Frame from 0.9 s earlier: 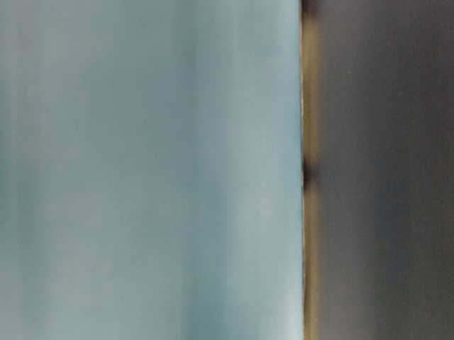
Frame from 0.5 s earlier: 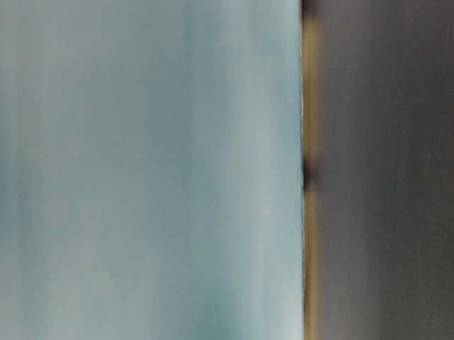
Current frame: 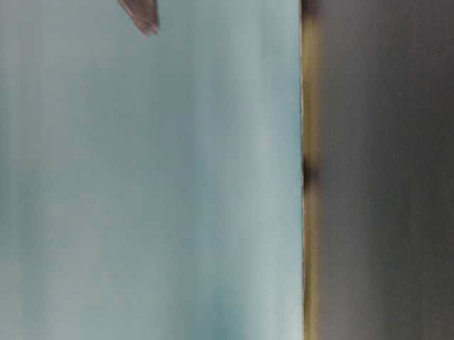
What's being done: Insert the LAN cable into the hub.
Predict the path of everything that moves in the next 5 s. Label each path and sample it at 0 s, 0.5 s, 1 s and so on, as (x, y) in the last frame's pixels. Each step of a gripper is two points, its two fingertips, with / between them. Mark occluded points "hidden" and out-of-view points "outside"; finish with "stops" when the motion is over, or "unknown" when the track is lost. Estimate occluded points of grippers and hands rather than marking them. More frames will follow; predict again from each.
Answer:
grey hub: hidden hidden hidden hidden hidden (453, 297) (446, 297) (443, 297) (445, 300) (449, 303) (448, 303)
left gripper: outside outside (414, 316)/(423, 324) (453, 294)/(453, 307) (453, 277)/(453, 292) (453, 283)/(453, 295) (433, 283)/(453, 286) (426, 282)/(453, 283) (430, 285)/(453, 286) (435, 288)/(453, 290) (435, 288)/(453, 289)
right gripper: (147, 35)/(156, 30) (234, 69)/(247, 57) (303, 86)/(323, 73) (330, 76)/(354, 58) (346, 70)/(374, 50) (391, 63)/(426, 48) (442, 84)/(450, 67) (453, 108)/(453, 91) (453, 113)/(453, 97) stops

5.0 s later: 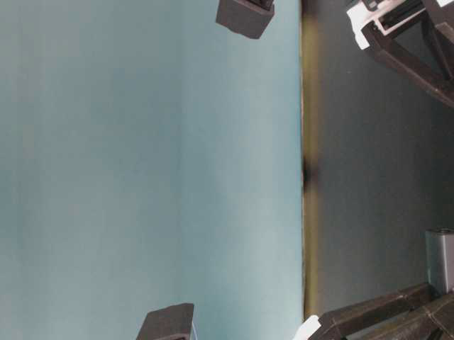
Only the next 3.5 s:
grey hub: (448, 303) (446, 299) (446, 297) (447, 295) (444, 291) (435, 280) (425, 269) (419, 261)
left gripper: (436, 288)/(453, 290) (431, 281)/(453, 283) (432, 277)/(453, 280) (432, 272)/(453, 277) (430, 265)/(452, 270) (419, 251)/(446, 256) (409, 238)/(439, 241) (402, 228)/(434, 231)
right gripper: (453, 113)/(453, 98) (453, 108)/(453, 95) outside outside outside outside outside (411, 125)/(422, 118)

